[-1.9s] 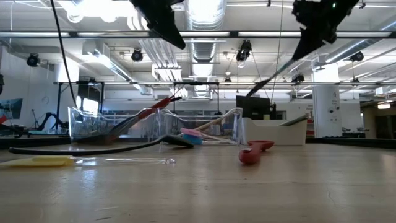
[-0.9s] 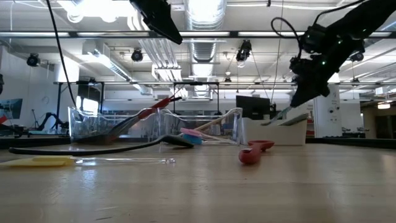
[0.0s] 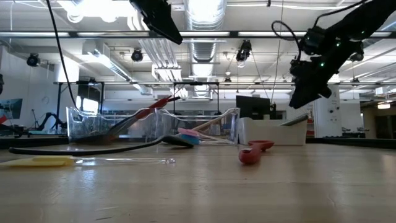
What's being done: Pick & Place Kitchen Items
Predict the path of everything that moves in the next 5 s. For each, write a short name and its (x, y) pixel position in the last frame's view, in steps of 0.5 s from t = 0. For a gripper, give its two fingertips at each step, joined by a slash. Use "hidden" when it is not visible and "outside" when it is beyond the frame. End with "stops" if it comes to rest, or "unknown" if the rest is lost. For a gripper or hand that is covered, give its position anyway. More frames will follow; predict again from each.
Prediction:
black slotted spoon: (111, 149) (111, 149) (111, 149) (111, 149) (111, 149) (111, 149) (113, 147) (124, 138) (145, 113) (168, 85) (189, 58)
robot's left gripper: (178, 43)/(179, 41) (174, 47)/(175, 45) (149, 69)/(150, 65) (107, 100)/(110, 97) (58, 111)/(63, 106) (40, 131)/(47, 128) (29, 156)/(34, 156) (39, 143)/(39, 143) (55, 64)/(51, 60) (102, 51)/(101, 47) (112, 52)/(111, 48)
robot's right gripper: (290, 108)/(294, 110) (288, 60)/(289, 66) (294, 33)/(292, 40) (289, 39)/(288, 45) (279, 37)/(277, 43) (277, 40)/(276, 45) (276, 39)/(275, 44) (275, 37)/(274, 40) (274, 30)/(273, 35) (252, 8)/(250, 13) (223, 35)/(220, 41)

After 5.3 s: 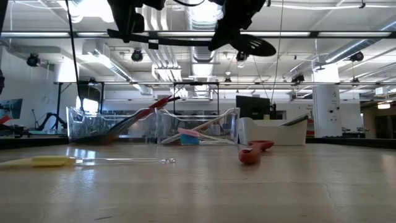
black slotted spoon: (202, 43) (204, 38) (229, 35) (261, 28) (269, 14) (250, 20) (242, 21) (241, 21) (241, 21) (194, 42) (146, 62)
robot's left gripper: (123, 41)/(122, 37) (125, 40)/(124, 35) (129, 37)/(125, 24) (146, 17)/(147, 8) (191, 10)/outside outside outside outside outside outside (163, 27)/(162, 25)
robot's right gripper: (213, 41)/(210, 48) (208, 41)/(207, 44) (230, 46)/(228, 49) (232, 16)/(231, 18) outside outside outside outside outside outside outside

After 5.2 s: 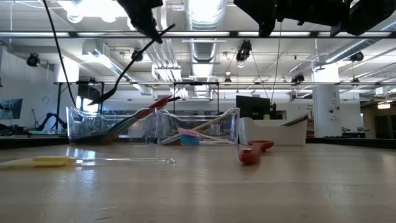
black slotted spoon: (127, 71) (122, 93) (118, 109) (117, 116) (118, 119) (119, 123) stops
robot's left gripper: (160, 42)/(159, 41) (154, 67)/(153, 65) (153, 81)/(152, 81) (154, 98)/(153, 98) (155, 85)/(156, 84) (160, 39)/(158, 34) (127, 32)/(121, 15) (87, 78)/(85, 69) (40, 124)/(35, 128) (39, 131)/(32, 134) (25, 162)/(13, 170)
robot's right gripper: outside/(233, 1) outside/(233, 2) outside/(233, 2) outside/(233, 2) outside/(233, 3) outside/(233, 2) outside/(232, 5) outside/(231, 2) (232, 5)/(231, 14) stops

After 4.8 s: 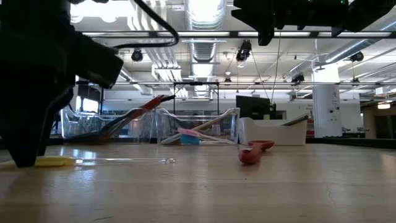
yellow brush with clear handle: (78, 162) (82, 160) (118, 123) (154, 86) (178, 79) (194, 93) (200, 103) (199, 111) (198, 117) (198, 127) (198, 131)
robot's left gripper: (30, 154)/(18, 161) (27, 162)/(19, 167) (44, 139)/(44, 139) (108, 92)/(108, 92) (161, 91)/(161, 91) (184, 90)/(184, 90) (181, 120)/(181, 120) (179, 121)/(179, 121) (179, 121)/(179, 121) (182, 115)/(185, 116) (193, 77)/(198, 76)
robot's right gripper: (232, 5)/(231, 13) (232, 5)/(231, 13) (232, 5)/(231, 13) outside outside outside outside outside outside outside (265, 10)/(264, 13)

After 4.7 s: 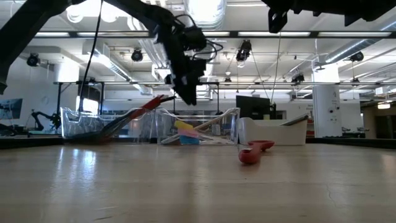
beige-handled utensil: hidden hidden hidden hidden hidden hidden hidden hidden hidden (385, 59) (352, 70)
robot's left gripper: (186, 104)/(191, 105) (191, 66)/(196, 64) (172, 51)/(177, 47) (169, 53)/(174, 49) (171, 49)/(176, 46) (172, 48)/(176, 45) (171, 50)/(176, 47) stops
robot's right gripper: outside (276, 11)/(276, 14) (330, 23)/(329, 25) outside outside outside outside outside outside outside (354, 59)/(356, 60)

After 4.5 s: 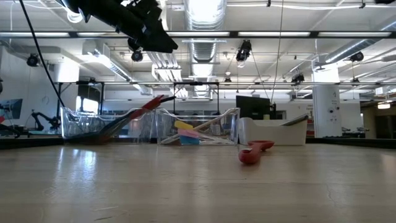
beige-handled utensil: (385, 59) (350, 71) (314, 82) (291, 96) (285, 112) (281, 122) stops
robot's right gripper: outside (351, 61)/(353, 61) (326, 74)/(327, 74) (312, 92)/(312, 92) (304, 109)/(304, 109) (295, 116)/(296, 115) (293, 99)/(294, 99) (278, 78)/(271, 81) (260, 77)/(246, 76) (267, 115)/(256, 111) (263, 134)/(253, 131)

